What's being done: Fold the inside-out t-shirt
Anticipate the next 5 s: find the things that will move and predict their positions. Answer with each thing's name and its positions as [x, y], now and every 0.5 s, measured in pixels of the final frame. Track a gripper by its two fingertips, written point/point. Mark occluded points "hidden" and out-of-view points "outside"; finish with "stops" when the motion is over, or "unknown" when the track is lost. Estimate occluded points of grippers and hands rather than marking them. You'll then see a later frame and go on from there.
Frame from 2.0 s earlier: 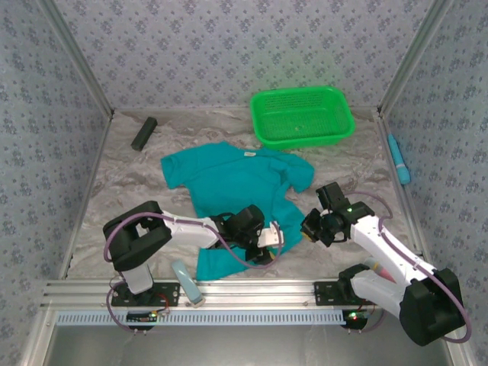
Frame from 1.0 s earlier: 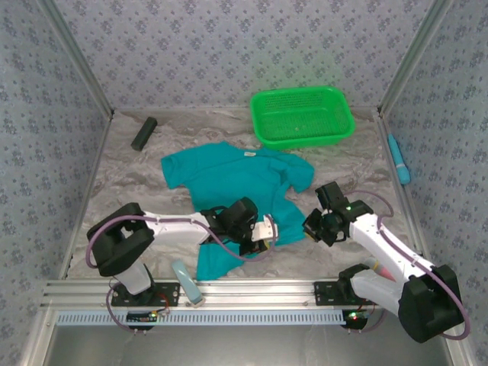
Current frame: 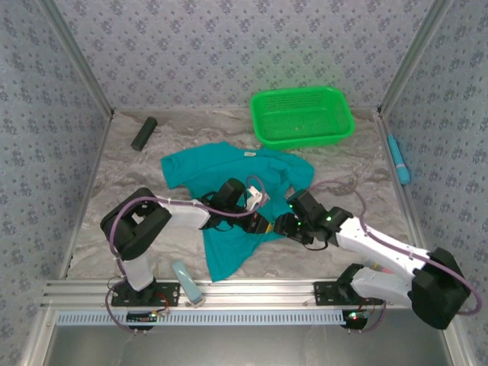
teal t-shirt: [238, 196] [238, 196] [238, 196] [238, 196] [238, 196] [240, 196] [241, 195] [242, 195] [245, 193] [255, 197] [259, 199]
robot's left gripper: [270, 228]/[271, 228] [264, 231]/[264, 231] [264, 230]/[264, 230] [261, 220]/[261, 220] [252, 206]/[252, 206] [240, 196]/[240, 196] [215, 186]/[231, 191] [221, 212]/[235, 218] [224, 193]/[224, 193] [186, 200]/[195, 198] [225, 201]/[237, 206]
robot's right gripper: [277, 229]/[290, 234] [269, 229]/[279, 234] [271, 228]/[284, 234] [287, 236]/[288, 236] [262, 232]/[271, 232] [255, 233]/[259, 233] [272, 245]/[273, 245] [247, 230]/[259, 228] [264, 226]/[265, 226] [300, 232]/[302, 232] [267, 221]/[279, 217]

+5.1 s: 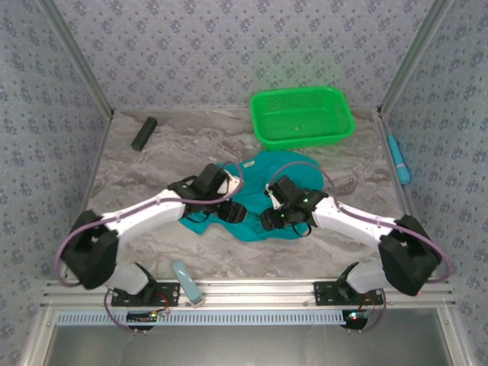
teal t-shirt: [259, 199] [254, 196] [248, 193] [243, 193] [240, 197] [250, 204] [244, 199] [234, 192] [227, 189] [232, 202] [236, 210]
robot's left gripper: [231, 208]/[243, 214] [250, 201]/[250, 201] [214, 179]/[216, 179] [209, 198]/[221, 198] [216, 199]/[216, 199] [198, 213]/[204, 210] [239, 202]/[250, 206] [241, 203]/[241, 203] [229, 184]/[229, 184] [233, 192]/[233, 192] [232, 195]/[232, 195]
robot's right gripper: [265, 222]/[277, 218] [270, 211]/[270, 211] [288, 196]/[289, 195] [254, 188]/[266, 186] [239, 188]/[240, 188] [296, 232]/[306, 233] [275, 208]/[286, 208] [283, 208]/[283, 208] [265, 205]/[278, 203] [247, 218]/[260, 214] [264, 215]/[276, 213]

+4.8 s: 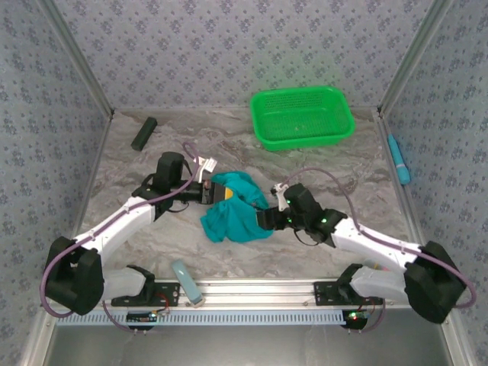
teal t-shirt: [236, 210] [241, 205] [261, 186] [266, 203] [267, 202] [264, 200] [260, 205] [261, 201] [260, 200] stops
robot's left gripper: [231, 194]/[231, 194] [238, 198]/[238, 198] [220, 181]/[221, 181] [237, 188]/[247, 191] [251, 192]/[251, 193] [231, 193]/[235, 193] [243, 192]/[250, 194] [250, 195]/[250, 195] [234, 194]/[238, 196] [235, 205]/[242, 207] [233, 216]/[243, 220]
robot's right gripper: [258, 217]/[270, 213] [261, 221]/[265, 220] [306, 200]/[306, 200] [281, 199]/[294, 199] [287, 194]/[288, 194] [307, 202]/[316, 205] [275, 198]/[287, 197] [279, 190]/[279, 190] [296, 200]/[304, 201] [269, 197]/[283, 196] [278, 190]/[279, 190]

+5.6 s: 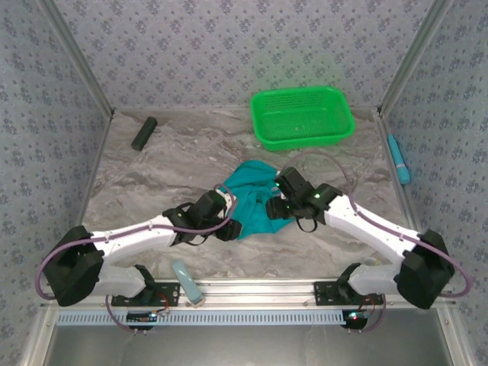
teal t-shirt: [255, 201] [258, 202] [260, 203] [271, 201] [274, 201] [273, 201] [269, 194] [256, 162] [257, 157] [238, 148] [224, 150]
robot's left gripper: [229, 224]/[239, 228] [233, 229]/[237, 231] [239, 196]/[240, 196] [223, 184]/[243, 189] [260, 201]/[279, 214] [264, 203]/[274, 208] [246, 194]/[246, 194] [205, 92]/[205, 92] [198, 140]/[198, 140] [173, 93]/[173, 93] [164, 72]/[164, 72]
robot's right gripper: [271, 210]/[285, 208] [275, 208]/[276, 208] [293, 178]/[294, 178] [299, 150]/[299, 150] [293, 152]/[294, 152] [290, 154]/[291, 154] [293, 161]/[294, 161] [288, 87]/[289, 87] [289, 121]/[289, 121] [250, 63]/[250, 63] [236, 64]/[237, 64]

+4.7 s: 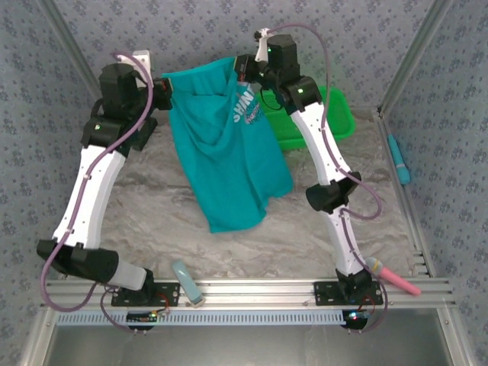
teal t-shirt: [225, 143] [224, 154] [223, 166] [223, 169] [225, 182] [228, 200] [228, 200] [229, 200] [232, 204] [235, 209] [235, 209]
robot's left gripper: [166, 82]/[166, 82] [158, 87]/[158, 87] [199, 215]/[209, 217] [205, 205]/[218, 205] [192, 191]/[206, 186] [206, 208]/[220, 205] [206, 199]/[224, 201] [223, 192]/[234, 204] [244, 195]/[244, 196] [242, 205]/[243, 206] [237, 208]/[242, 217]
robot's right gripper: [238, 61]/[238, 61] [239, 65]/[240, 64] [274, 219]/[283, 218] [251, 197]/[262, 194] [238, 217]/[240, 216] [237, 217]/[248, 212] [241, 206]/[242, 206] [243, 197]/[243, 197] [249, 195]/[258, 189] [253, 206]/[262, 197] [262, 200]/[262, 200]

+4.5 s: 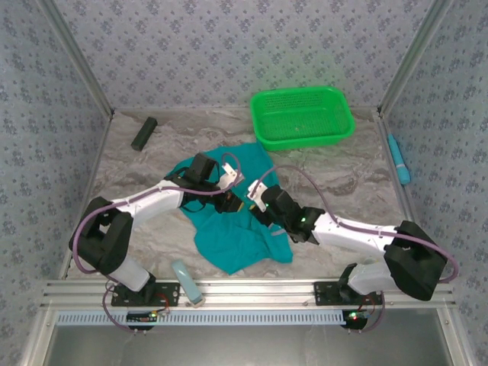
teal t-shirt: [235, 209] [235, 209] [238, 213] [240, 218] [242, 221] [242, 221] [240, 222] [239, 222] [240, 220] [240, 218] [240, 215]
robot's left gripper: [242, 205]/[243, 206] [237, 208]/[242, 217] [247, 203]/[247, 203] [253, 216]/[253, 216] [251, 216]/[251, 216] [251, 219]/[251, 219] [251, 219]/[251, 219] [236, 212]/[237, 213] [224, 204]/[230, 207] [237, 217]/[244, 219] [245, 220]/[246, 220]
robot's right gripper: [254, 205]/[262, 197] [262, 200]/[262, 200] [262, 204]/[263, 204] [269, 208]/[276, 203] [252, 225]/[259, 220] [260, 211]/[268, 210] [251, 214]/[259, 214] [253, 215]/[254, 215] [272, 211]/[277, 210] [255, 217]/[263, 214] [260, 218]/[261, 218]

